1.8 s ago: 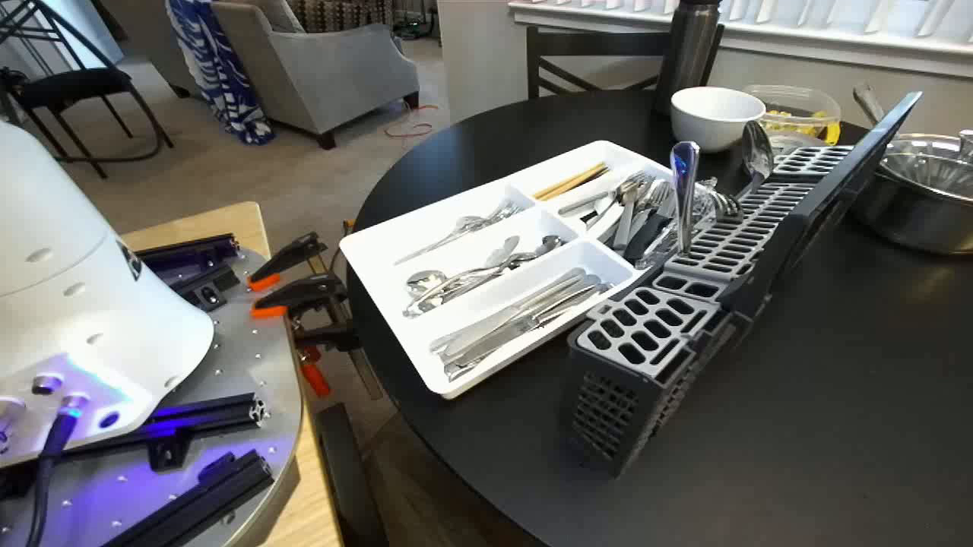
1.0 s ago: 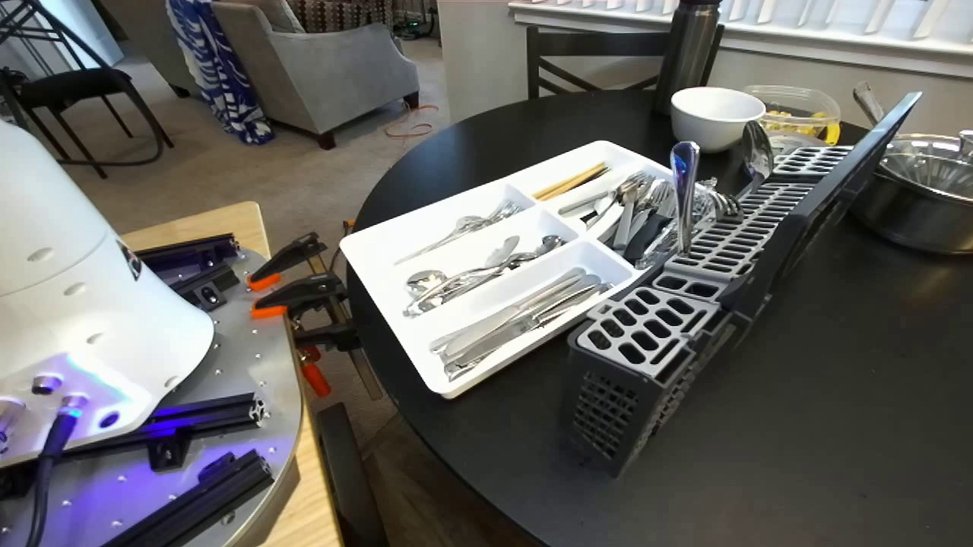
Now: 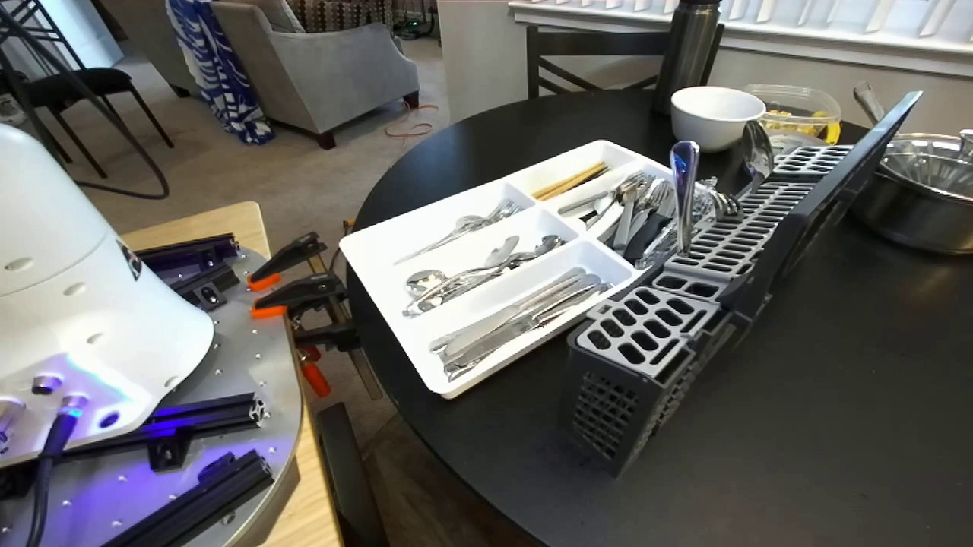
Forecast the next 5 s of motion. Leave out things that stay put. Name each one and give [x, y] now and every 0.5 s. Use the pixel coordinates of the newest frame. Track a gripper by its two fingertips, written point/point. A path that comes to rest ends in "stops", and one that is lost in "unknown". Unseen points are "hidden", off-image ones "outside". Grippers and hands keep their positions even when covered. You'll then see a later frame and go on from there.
silver spoon: [750, 191] [750, 191] [750, 191] [750, 191] [750, 191] [750, 191] [750, 191] [752, 192] [760, 178] [781, 94] [676, 68]
gripper: outside outside outside [717, 45]/[744, 13] [706, 134]/[763, 99] [734, 130]/[800, 88] [739, 153]/[786, 121] [752, 152]/[771, 138] [777, 131]/[781, 128] [802, 9]/[805, 6] outside

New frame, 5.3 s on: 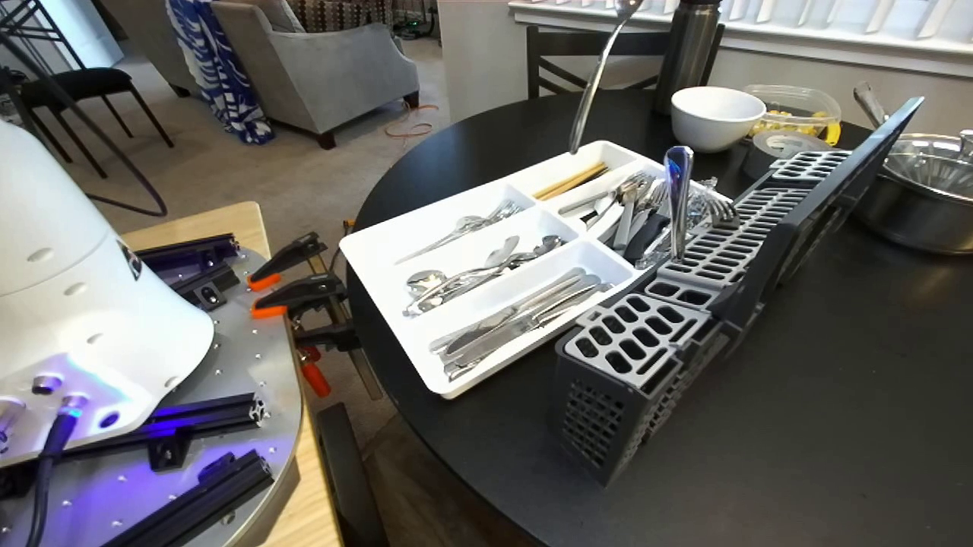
silver spoon: [602, 64] [576, 115] [553, 214] [526, 204] [499, 193] [489, 223] [482, 252] [493, 267] stops
gripper: outside [603, 64]/[606, 63] [594, 167]/[597, 167] [566, 173]/[569, 175] [549, 157]/[552, 158] [554, 180]/[557, 180] [540, 206]/[548, 206] [533, 200]/[562, 200] [575, 120]/[621, 111] [631, 36]/[690, 6] [628, 44]/[687, 13]

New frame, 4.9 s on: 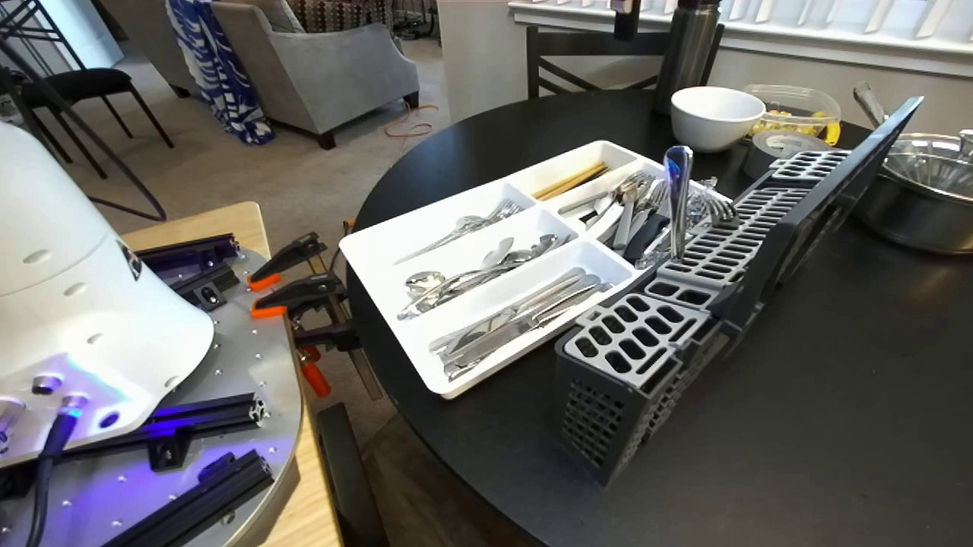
gripper: [626, 41]/[685, 11] [673, 91]/[739, 46] [686, 152]/[749, 103] [687, 132]/[757, 73] [667, 169]/[739, 119] [627, 183]/[696, 144] [640, 185]/[706, 151] [677, 209]/[750, 186] [672, 212]/[749, 196] [650, 210]/[728, 195] [630, 204]/[691, 193]

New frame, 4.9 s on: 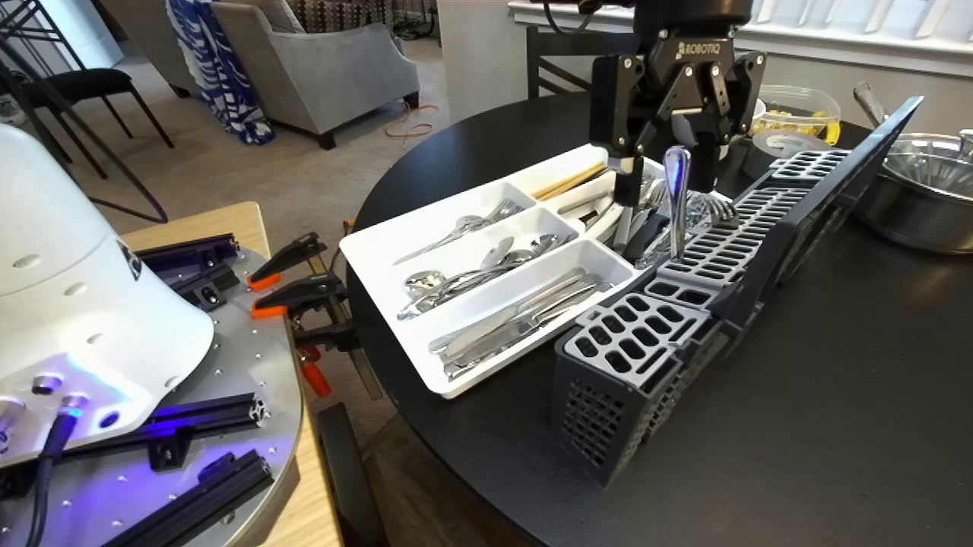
silver table knife: [677, 245] [675, 217] [673, 190] [671, 162] [652, 128] [633, 93] [603, 77] [564, 124] [561, 195] [548, 234] [534, 219]
gray dishwasher cutlery basket: [721, 292] [716, 287] [711, 281] [708, 277] [716, 279] [724, 282] stops
gripper: [628, 204]/[699, 192] [641, 202]/[673, 195] [654, 193]/[661, 191] [660, 111]/[668, 108] [661, 65]/[670, 61] outside outside [559, 25]/[568, 25] [570, 131]/[578, 131] [556, 183]/[564, 185] [553, 162]/[561, 164]

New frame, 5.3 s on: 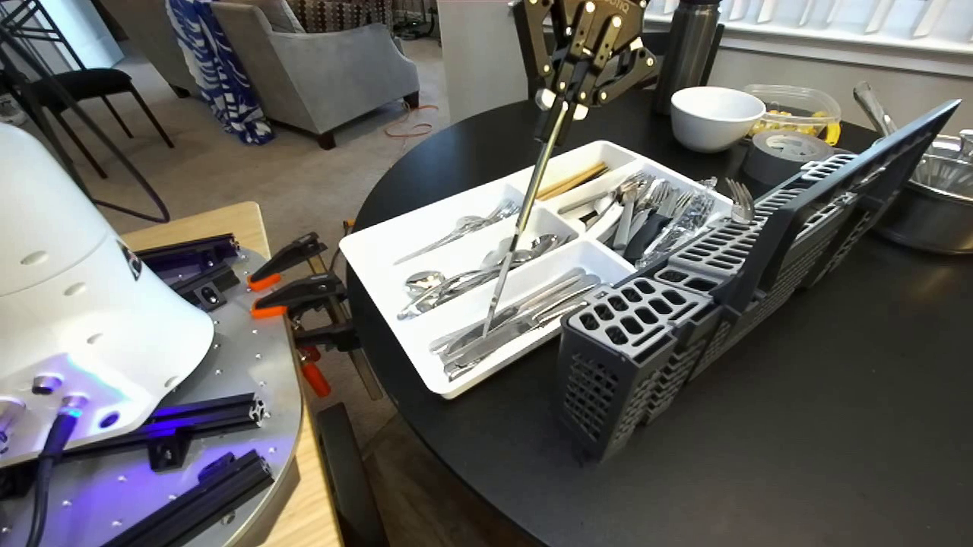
silver table knife: [526, 211] [504, 217] [497, 255] [494, 280] [488, 269] stops
gripper: [544, 143]/[553, 146] [527, 150]/[535, 154] [520, 199]/[527, 203] [509, 198]/[541, 217] [513, 179]/[577, 210] [542, 176]/[611, 194] [540, 177]/[615, 195] [515, 183]/[591, 199] [499, 191]/[572, 210] [477, 220]/[543, 239] [467, 232]/[534, 243]

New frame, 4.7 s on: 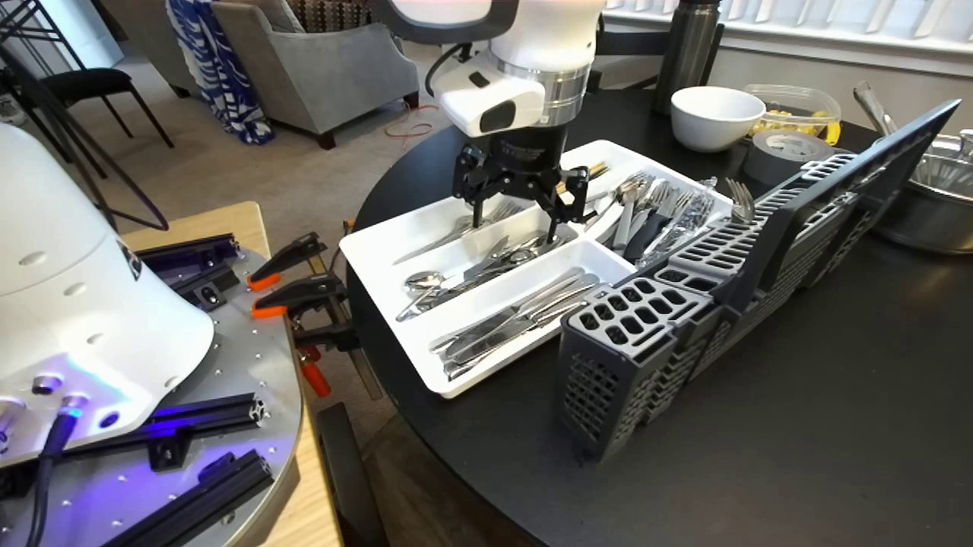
gripper: [479, 225]/[545, 240] [462, 241]/[529, 247] [460, 251]/[527, 255] [457, 263]/[517, 266] [473, 273]/[502, 274] [483, 275]/[496, 277] [488, 272]/[498, 274] [499, 226]/[503, 227] [513, 208]/[515, 209] [536, 217]/[538, 217] [559, 255]/[560, 256]

